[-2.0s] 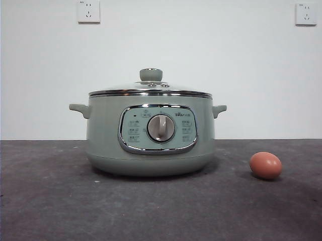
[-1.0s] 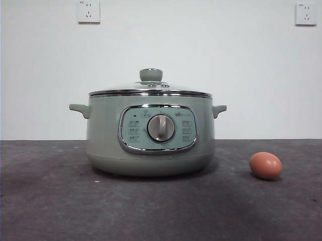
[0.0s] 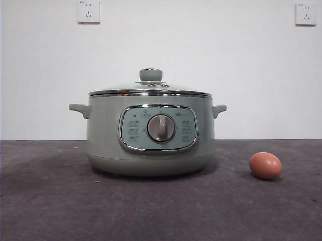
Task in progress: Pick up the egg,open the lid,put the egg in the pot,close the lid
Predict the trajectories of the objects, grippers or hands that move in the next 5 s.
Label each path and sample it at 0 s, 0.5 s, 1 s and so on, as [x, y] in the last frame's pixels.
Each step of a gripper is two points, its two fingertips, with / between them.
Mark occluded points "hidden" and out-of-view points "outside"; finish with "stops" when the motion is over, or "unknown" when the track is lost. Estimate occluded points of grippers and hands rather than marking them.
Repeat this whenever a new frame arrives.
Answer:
glass pot lid: [150, 85] [150, 85] [150, 85] [150, 85] [150, 85] [150, 85] [150, 85] [148, 80] [115, 27] hidden hidden
left gripper: outside outside [75, 18]/[98, 0] [110, 43]/[136, 29] [133, 72]/[163, 65] [138, 81]/[164, 78] [141, 80]/[163, 78] [138, 72]/[159, 68] outside outside outside
right gripper: outside outside outside outside outside outside outside outside [299, 6]/[321, 18] [268, 71]/[307, 81] [246, 137]/[285, 141]

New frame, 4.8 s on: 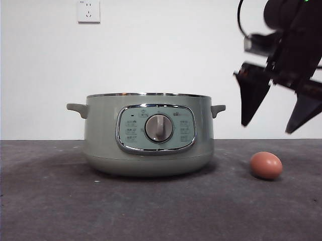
brown egg: [266, 166] [265, 166] [267, 160] [263, 112] [210, 41] [155, 73] hidden hidden hidden hidden hidden
right gripper: [245, 126]/[288, 133] [247, 151]/[282, 152] [250, 164]/[279, 160] [246, 116]/[274, 112] [196, 43]/[222, 42] [143, 83]/[165, 84] [142, 119]/[164, 120] [143, 123]/[168, 124] [139, 121]/[174, 123] outside outside

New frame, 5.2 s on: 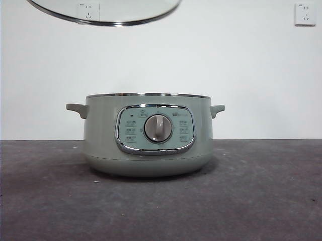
glass pot lid: [104, 4] [135, 55] [145, 81] [147, 84] stops
left gripper: outside [127, 41]/[150, 39] [137, 71]/[159, 69] [139, 77]/[161, 75] [139, 80]/[161, 78] [138, 78]/[161, 75] [136, 66]/[159, 61] outside outside outside outside

